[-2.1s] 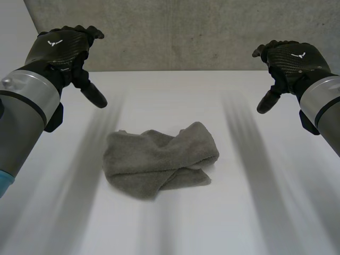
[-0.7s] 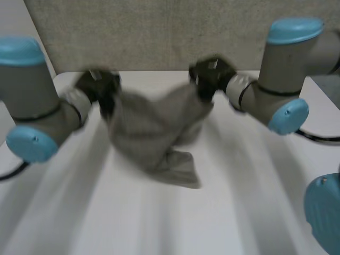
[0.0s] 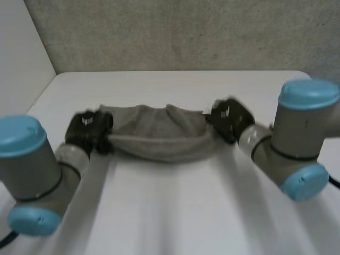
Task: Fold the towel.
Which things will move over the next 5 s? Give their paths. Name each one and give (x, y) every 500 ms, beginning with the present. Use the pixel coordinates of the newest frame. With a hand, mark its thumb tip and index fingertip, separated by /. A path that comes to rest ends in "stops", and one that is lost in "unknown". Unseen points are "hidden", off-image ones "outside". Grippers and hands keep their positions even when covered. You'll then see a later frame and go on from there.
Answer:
gray towel: (161, 133) (161, 154) (161, 154) (161, 154) (161, 154) (161, 156) (161, 156) (161, 155) (159, 150) (162, 148) (165, 145)
left robot hand: (108, 148)/(110, 135) (100, 181)/(114, 132) (102, 189)/(122, 137) (101, 189)/(135, 152) (97, 192)/(122, 176) (86, 192)/(108, 174) (86, 203)/(115, 164) (90, 214)/(121, 179) (96, 189)/(114, 172) (93, 184)/(108, 163) (89, 179)/(101, 155)
right robot hand: (222, 136)/(209, 120) (240, 148)/(205, 108) (230, 159)/(203, 137) (249, 177)/(220, 147) (251, 183)/(223, 152) (256, 172)/(231, 142) (242, 191)/(210, 158) (235, 192)/(210, 164) (237, 178)/(217, 157) (245, 179)/(225, 158) (252, 180)/(233, 158)

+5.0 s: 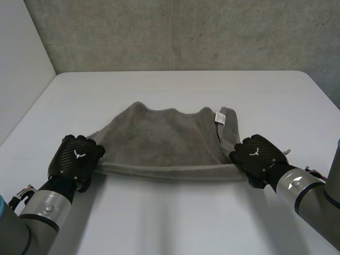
gray towel: (165, 145) (167, 147) (167, 149) (164, 137) (169, 128) (180, 131) (178, 52) (182, 131) (194, 149) (190, 148) (187, 147)
left robot hand: (89, 179)/(101, 155) (89, 179)/(101, 155) (83, 183)/(94, 157) (67, 150)/(77, 125) (65, 103)/(73, 83) (80, 73)/(87, 59) (72, 51)/(75, 35) (91, 140)/(97, 124) (89, 141)/(99, 121) (95, 145)/(103, 114) (101, 149)/(107, 108)
right robot hand: (252, 180)/(233, 158) (262, 176)/(245, 156) (275, 165)/(261, 147) (293, 134)/(281, 116) (302, 92)/(290, 76) (293, 65)/(282, 50) (288, 57)/(276, 40) (281, 139)/(266, 123) (314, 137)/(295, 119) (305, 148)/(287, 128) (295, 160)/(279, 136)

